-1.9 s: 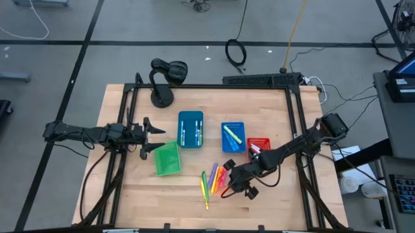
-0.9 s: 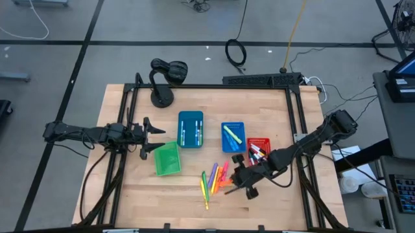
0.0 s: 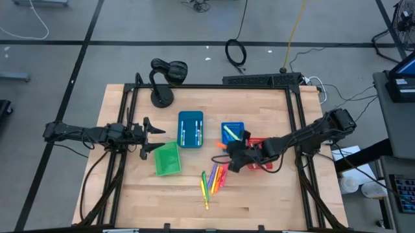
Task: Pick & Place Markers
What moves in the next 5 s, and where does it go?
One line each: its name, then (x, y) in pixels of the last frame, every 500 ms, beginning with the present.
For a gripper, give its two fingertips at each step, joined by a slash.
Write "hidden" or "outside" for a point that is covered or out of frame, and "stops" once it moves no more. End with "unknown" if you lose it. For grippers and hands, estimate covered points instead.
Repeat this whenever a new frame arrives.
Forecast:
orange highlighter: (227, 148) (230, 134) (235, 130) (236, 130) (233, 134) (232, 139) stops
robot's right gripper: (226, 150)/(227, 147) (229, 134)/(231, 131) (236, 130)/(237, 129) (233, 129)/(235, 128) (231, 134)/(232, 132) (231, 135)/(233, 132) (231, 135)/(233, 132) (225, 151)/(225, 147) (227, 168)/(225, 164) (237, 187)/(234, 183) (242, 190)/(239, 186)

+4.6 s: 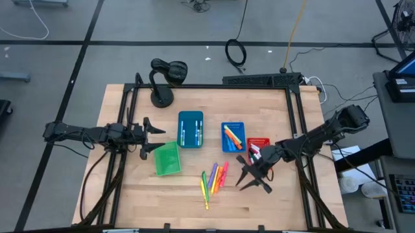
pink highlighter: (224, 174) (224, 174) (224, 174) (224, 174) (225, 175) (226, 176) (225, 175) (230, 179) (236, 184) (243, 189) (253, 196)
robot's right gripper: (239, 190)/(236, 186) (240, 187)/(237, 184) (231, 183)/(228, 178) (225, 185)/(220, 178) (224, 180)/(220, 173) (227, 185)/(223, 179) (220, 185)/(216, 179) (218, 180)/(215, 174) (223, 183)/(220, 177) (227, 182)/(224, 176) (255, 202)/(249, 196)

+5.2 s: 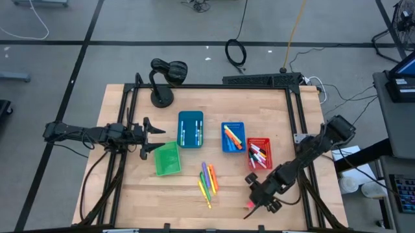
pink highlighter: (257, 199) (257, 198) (251, 196) (241, 191) (232, 169) (223, 148) (225, 136) (235, 131) (234, 135) (231, 137) (231, 139)
robot's right gripper: (257, 204)/(252, 198) (257, 199)/(254, 195) (250, 196)/(248, 194) (238, 194)/(236, 193) (224, 183)/(223, 181) (213, 155)/(213, 153) (219, 136)/(220, 134) (233, 128)/(234, 126) (229, 132)/(230, 131) stops

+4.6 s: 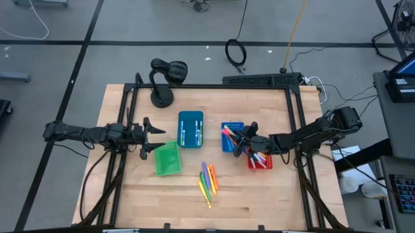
robot's right gripper: (228, 133)/(231, 131) (228, 133)/(231, 131) (228, 133)/(230, 131) (224, 157)/(224, 153) (230, 175)/(228, 171) (237, 187)/(234, 184) (236, 186)/(233, 182) (231, 178)/(229, 174) (230, 177)/(229, 173) stops

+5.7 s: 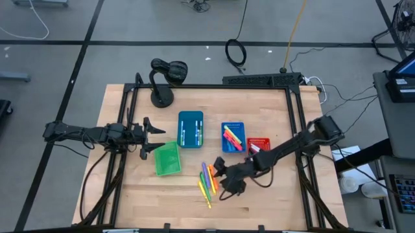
orange highlighter: (214, 178) (218, 179) (221, 180) stops
robot's right gripper: (219, 183)/(214, 177) (215, 176)/(210, 172) (226, 175)/(221, 171) (232, 184)/(229, 178) (224, 187)/(220, 181) stops

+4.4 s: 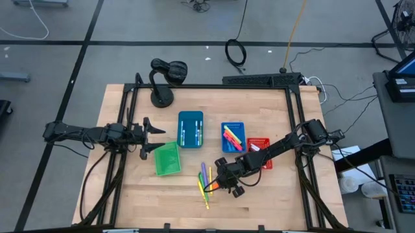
orange highlighter: (222, 182) (222, 182) (224, 182) (222, 177) (221, 162) (226, 142) (235, 134) (235, 135) (233, 137) stops
robot's right gripper: (224, 184)/(223, 182) (224, 184)/(223, 182) (224, 184)/(222, 181) (222, 183)/(221, 180) (211, 169)/(211, 166) (220, 143)/(221, 140) (231, 132)/(232, 130) stops

